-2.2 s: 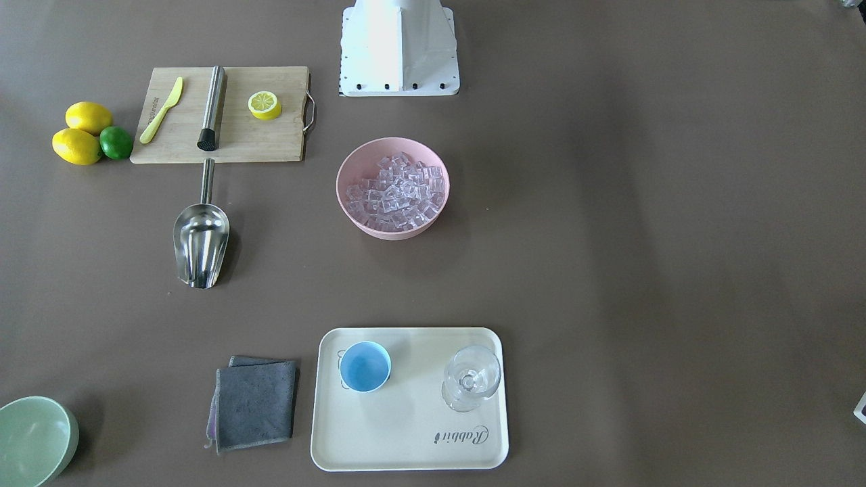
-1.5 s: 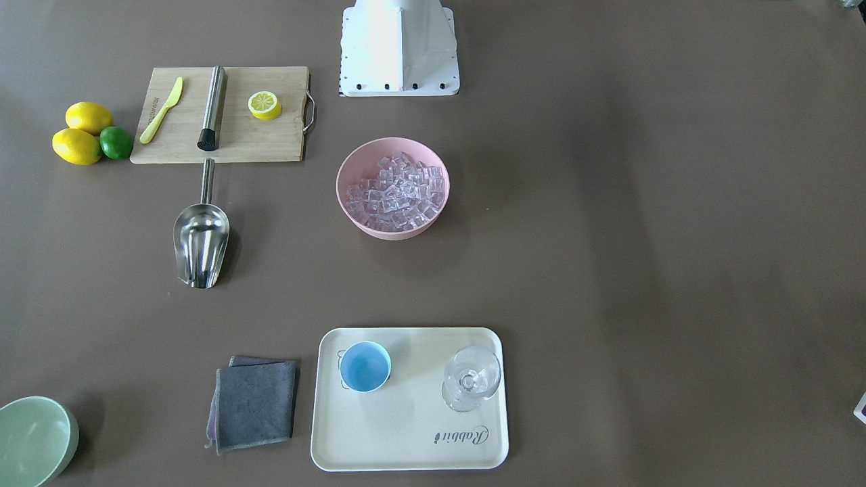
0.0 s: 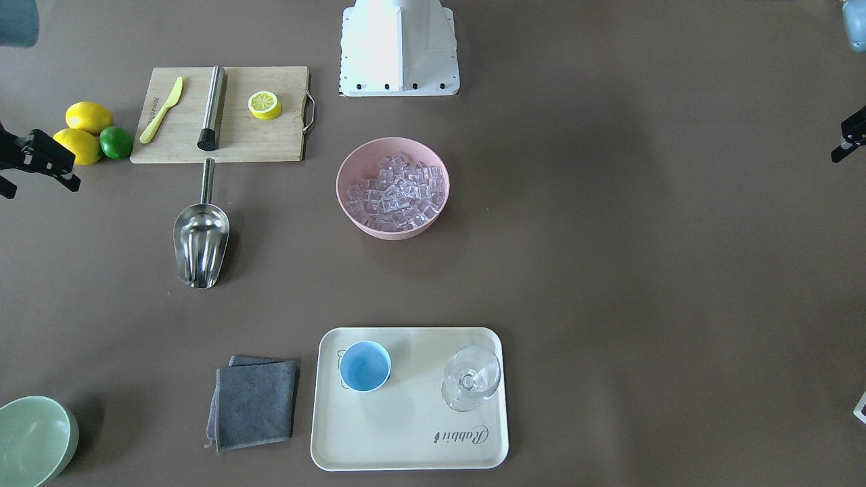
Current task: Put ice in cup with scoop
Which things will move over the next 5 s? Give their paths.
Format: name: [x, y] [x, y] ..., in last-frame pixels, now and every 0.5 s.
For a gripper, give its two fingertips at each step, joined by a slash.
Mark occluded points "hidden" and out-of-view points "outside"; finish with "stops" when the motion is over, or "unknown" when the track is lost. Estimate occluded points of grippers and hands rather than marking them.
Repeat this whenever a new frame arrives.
metal scoop: [203, 235] [203, 235] [203, 235] [203, 235] [203, 235] [203, 235] [203, 235] [202, 235] [199, 230] [190, 226] [165, 219]
robot's left gripper: outside/[836, 155] [827, 197]/[774, 168] [758, 213]/[712, 178] [693, 223]/[655, 184] [648, 226]/[616, 186] [594, 216]/[569, 178] [545, 203]/[529, 166] [526, 210]/[513, 173] [510, 226]/[499, 188] [502, 233]/[493, 193] [490, 240]/[481, 200]
robot's right gripper: [76, 188]/[16, 194] [174, 184]/[120, 185] [214, 184]/[165, 182] [233, 194]/[187, 192] [230, 190]/[186, 186] [229, 184]/[188, 180] [230, 183]/[194, 180] [228, 182]/[201, 180] [220, 179]/[209, 179] [200, 173]/[189, 175] [116, 185]/[103, 190]

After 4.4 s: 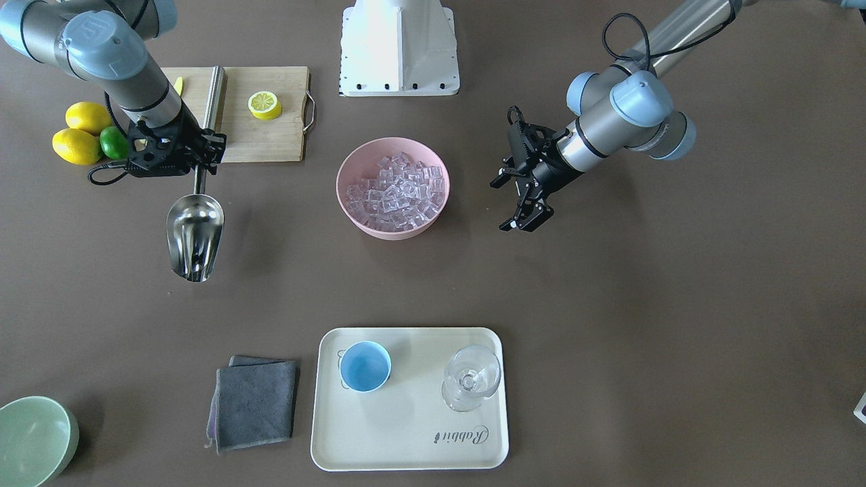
metal scoop: [196, 227] [171, 221] [147, 214] [140, 203] [182, 178] [224, 152] [270, 135] [292, 132] [314, 128] [327, 131] [339, 136]
robot's left gripper: [504, 230]/[495, 191] [494, 239]/[485, 199] [482, 238]/[475, 197] [466, 235]/[461, 195] [461, 232]/[458, 192] [457, 227]/[454, 188] stops
robot's right gripper: [212, 172]/[202, 173] [141, 183]/[127, 186] [87, 181]/[73, 188] [62, 147]/[49, 155] [59, 127]/[48, 136] [129, 111]/[122, 121] [185, 95]/[179, 105] [218, 78]/[212, 89] [246, 76]/[240, 87] [257, 78]/[251, 89] [273, 81]/[267, 90]

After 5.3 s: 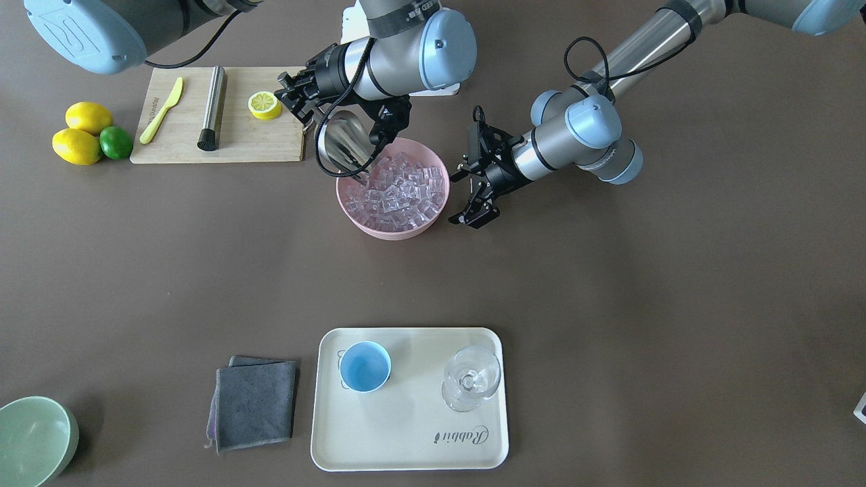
metal scoop: [346, 139] [354, 147] [361, 154] [366, 160] [364, 161] [361, 162] [363, 161] [364, 160] [368, 154] [372, 151] [371, 159]
single clear ice cube: [432, 174] [436, 174] [440, 174] [441, 171] [436, 165] [431, 159] [429, 157] [426, 154] [431, 146] [438, 140] [446, 142]
small heap of clear ice cubes: [387, 188] [390, 189] [394, 190] [396, 190] [396, 185] [397, 181] [398, 177] [399, 174] [402, 165] [404, 160] [402, 168]
robot's right gripper: [286, 87]/[279, 97] [299, 95]/[293, 105] [303, 107]/[297, 116] [307, 122]/[302, 131] [295, 131]/[291, 141] [293, 136]/[289, 145] [294, 142]/[291, 151] [296, 146]/[293, 155] [301, 145]/[299, 154] [301, 145]/[299, 154] [292, 156]/[290, 166]

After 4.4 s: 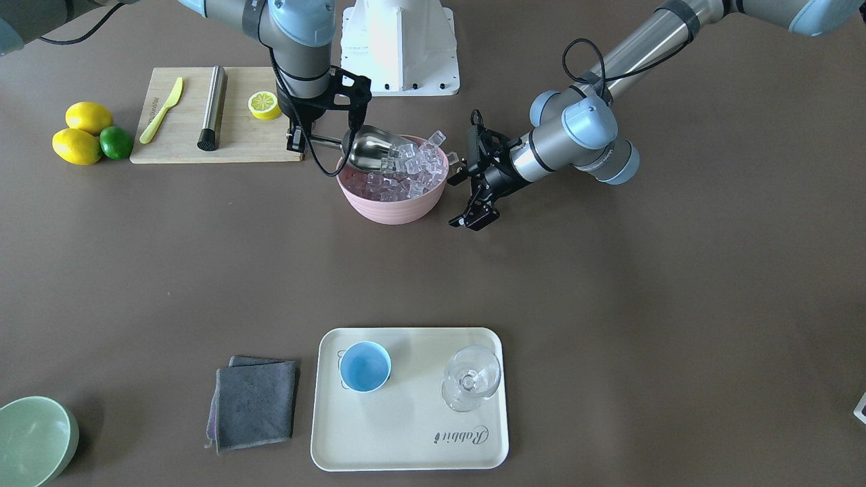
metal scoop: [372, 149] [371, 157] [370, 165] [369, 173] [367, 180] [360, 187] [344, 200] [329, 225] [314, 251] [315, 260] [329, 259]
single clear ice cube: [436, 139] [444, 141] [452, 143] [460, 145] stops
small heap of clear ice cubes: [405, 158] [402, 166] [400, 174] [398, 181] [398, 189] [391, 199] [372, 216] [351, 241] [329, 266] [326, 274] [339, 272]
robot's left gripper: [453, 226]/[451, 187] [453, 227]/[451, 188] [453, 227]/[450, 189] [452, 226]/[449, 188] [453, 228]/[450, 189] [455, 229]/[452, 191] [469, 238]/[464, 199] [510, 252]/[501, 212] [590, 258]/[570, 216] [682, 258]/[649, 220] [748, 254]/[706, 223]
robot's right gripper: [304, 142]/[302, 151] [294, 154]/[292, 163] [289, 162]/[286, 171] [295, 163]/[292, 173] [296, 168]/[293, 178] [288, 179]/[283, 188] [276, 174]/[269, 182] [272, 190]/[261, 197] [279, 224]/[266, 229] [291, 199]/[279, 204] [314, 188]/[302, 193]

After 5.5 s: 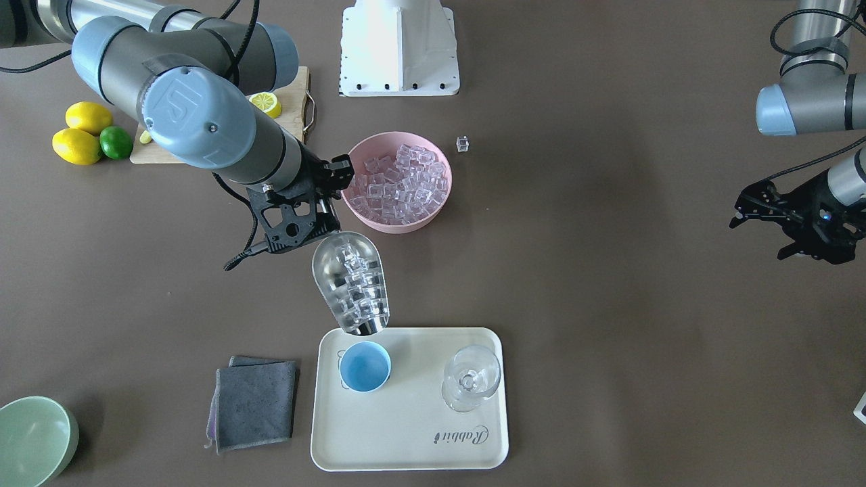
metal scoop: [348, 275] [349, 285] [350, 294] [353, 292] [355, 287] [357, 283] [355, 281] [351, 281] [347, 282] [345, 283] [314, 276]
small heap of clear ice cubes: [357, 287] [358, 302] [358, 318] [360, 326] [362, 333] [364, 340] [365, 349] [364, 353] [364, 359] [365, 366] [365, 371]
robot's left gripper: [780, 249]/[735, 221] [797, 252]/[749, 227] [844, 244]/[791, 225] outside/[833, 208] outside/[858, 201] outside/[860, 200] outside/[862, 198] outside outside outside outside
robot's right gripper: [337, 194]/[324, 199] [346, 207]/[334, 211] [345, 209]/[333, 212] [353, 196]/[341, 199] [354, 195]/[343, 198] [354, 194]/[342, 197] [353, 192]/[341, 195] [351, 193]/[339, 196] [351, 193]/[339, 194] [351, 194]/[339, 196] [336, 194]/[325, 196]

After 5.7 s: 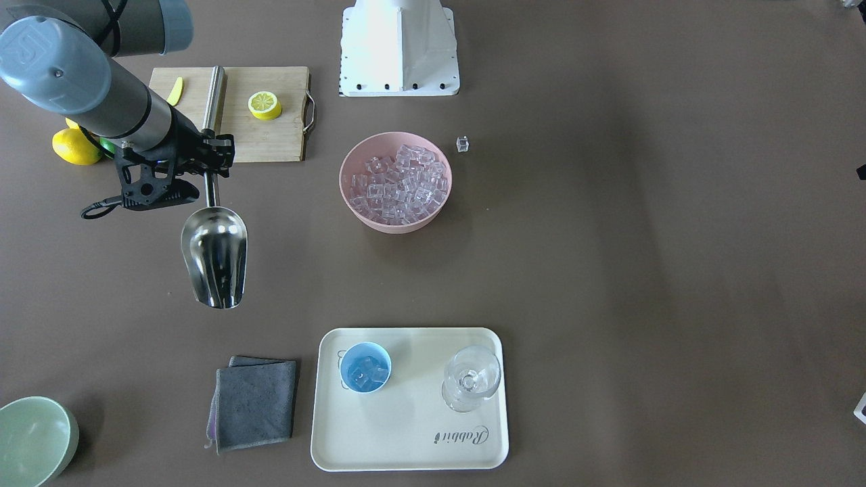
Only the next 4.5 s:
metal scoop: [215, 248] [206, 244] [196, 240] [194, 237] [197, 235] stops
robot's right gripper: [228, 173]/[216, 175] [198, 171]/[186, 172] [203, 180]/[192, 180] [221, 178]/[210, 178] [220, 176]/[210, 176] [231, 174]/[198, 174] [232, 169]/[186, 170] [179, 168]/[128, 173] [52, 174]/outside outside

